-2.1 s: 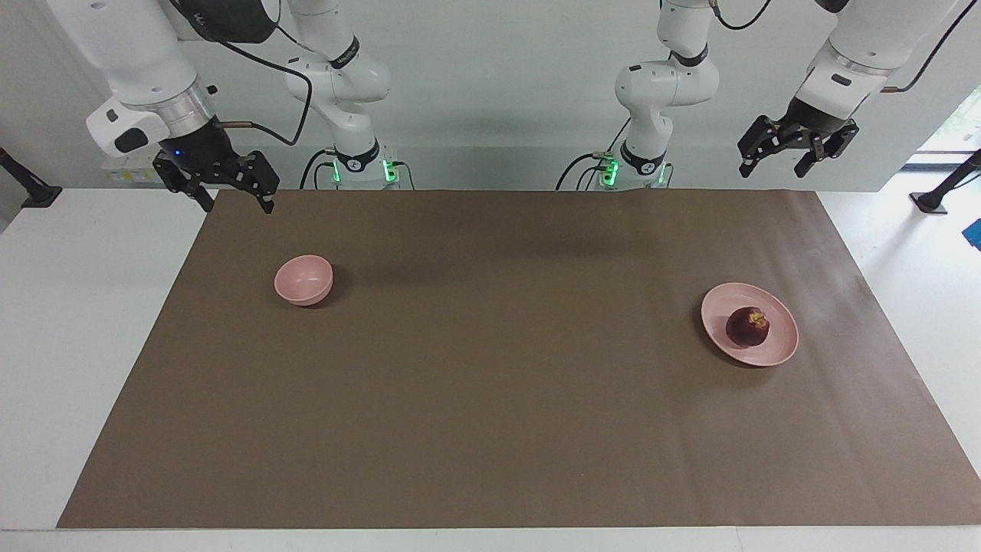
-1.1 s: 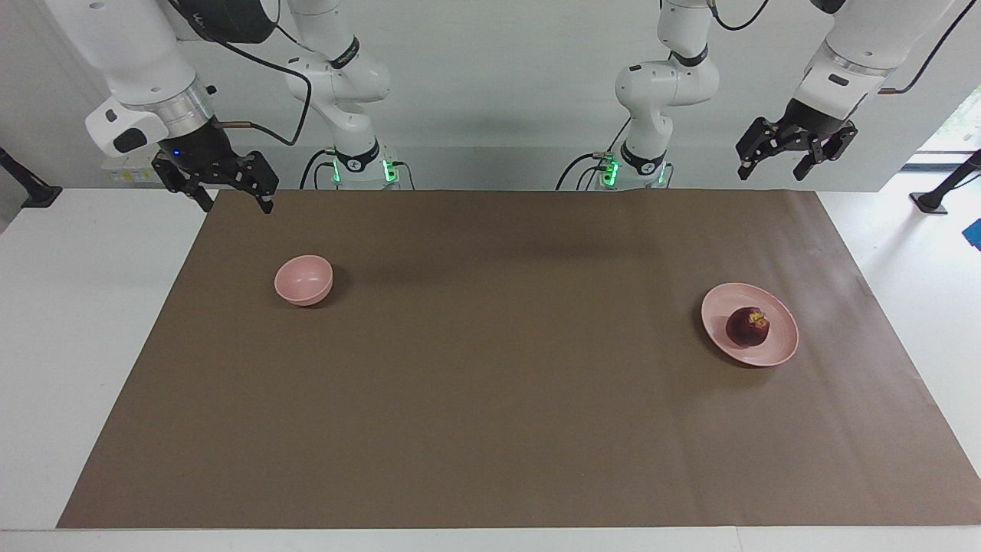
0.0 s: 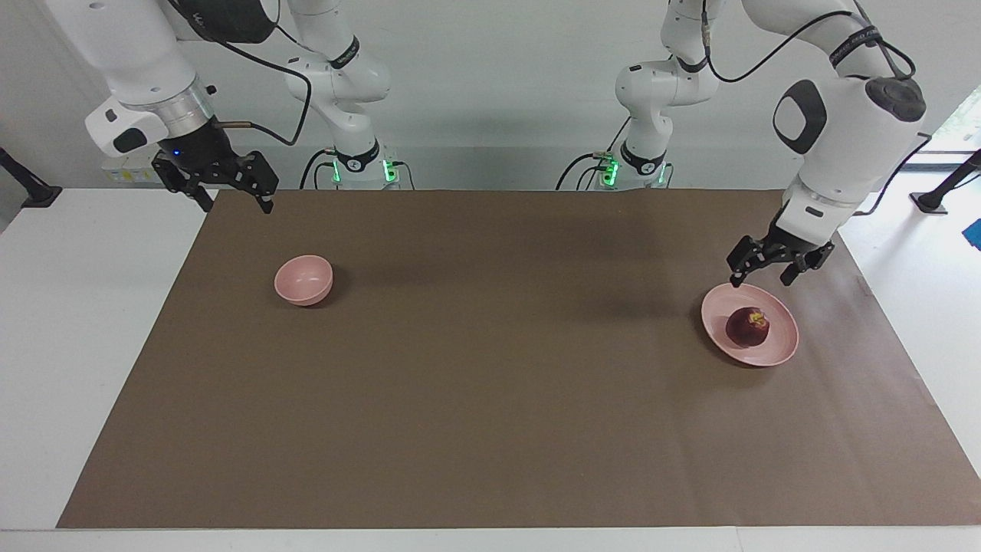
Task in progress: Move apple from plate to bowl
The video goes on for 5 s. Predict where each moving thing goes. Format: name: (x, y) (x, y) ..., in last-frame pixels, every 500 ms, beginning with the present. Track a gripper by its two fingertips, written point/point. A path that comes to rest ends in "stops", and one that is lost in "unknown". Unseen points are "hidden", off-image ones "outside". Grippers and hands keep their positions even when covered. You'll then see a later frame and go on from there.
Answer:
dark red apple: (746, 327) (746, 327) (746, 327) (746, 327) (748, 327) (754, 328) (729, 321) (699, 305) (651, 280) (585, 257) (555, 245)
robot's left gripper: (734, 302)/(779, 299) (737, 336)/(777, 331) (732, 332)/(770, 326) (723, 329)/(761, 323) (729, 327)/(756, 322) (736, 328)/(760, 324) (701, 327)/(721, 324) (669, 292)/(686, 291) (625, 272)/(636, 273) (566, 249)/(576, 256) (542, 237)/(555, 245)
robot's right gripper: (211, 207)/(266, 209) (214, 215)/(269, 216) (229, 213)/(283, 214) (263, 226)/(314, 222) (309, 239)/(352, 230) (349, 250)/(386, 238) (388, 242)/(418, 243) (418, 235)/(443, 247) (449, 233)/(471, 254) (487, 234)/(504, 259) (511, 232)/(524, 262)

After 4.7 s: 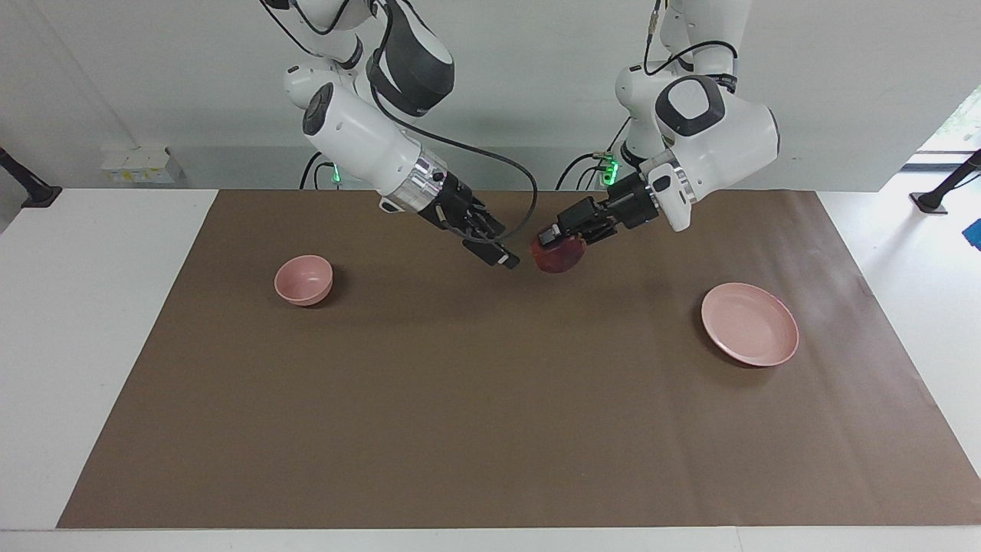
dark red apple: (558, 250) (553, 241) (552, 235) (553, 235) (550, 236) (499, 236) (431, 235) (364, 240) (313, 253) (296, 268) (302, 277)
robot's left gripper: (544, 241)/(556, 248) (534, 230)/(548, 240) (534, 228)/(548, 238) (533, 228)/(548, 238) (534, 220)/(554, 234) (565, 227)/(588, 239) (628, 244)/(664, 247) (666, 250)/(712, 250) (733, 207)/(785, 206) (748, 183)/(802, 182) (749, 188)/(802, 187)
robot's right gripper: (499, 232)/(512, 262) (521, 231)/(536, 261) (531, 234)/(543, 258) (530, 234)/(543, 257) (530, 234)/(543, 258) (485, 237)/(498, 262) (404, 235)/(426, 254) (345, 244)/(376, 256) (270, 260)/(301, 268) (277, 275)/(305, 281) (279, 281)/(309, 286)

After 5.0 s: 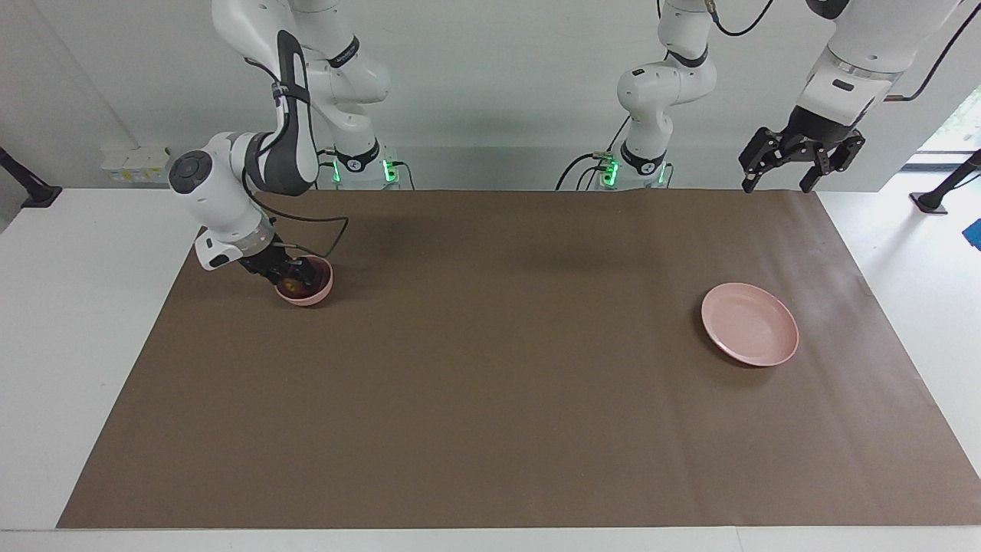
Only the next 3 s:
robot's left gripper: (749, 188)/(802, 187) (753, 188)/(806, 187) (770, 186)/(821, 183) stops
robot's right gripper: (278, 281)/(309, 287) (244, 279)/(287, 284) (217, 236)/(268, 244) (207, 196)/(260, 205) (206, 203)/(261, 208) stops

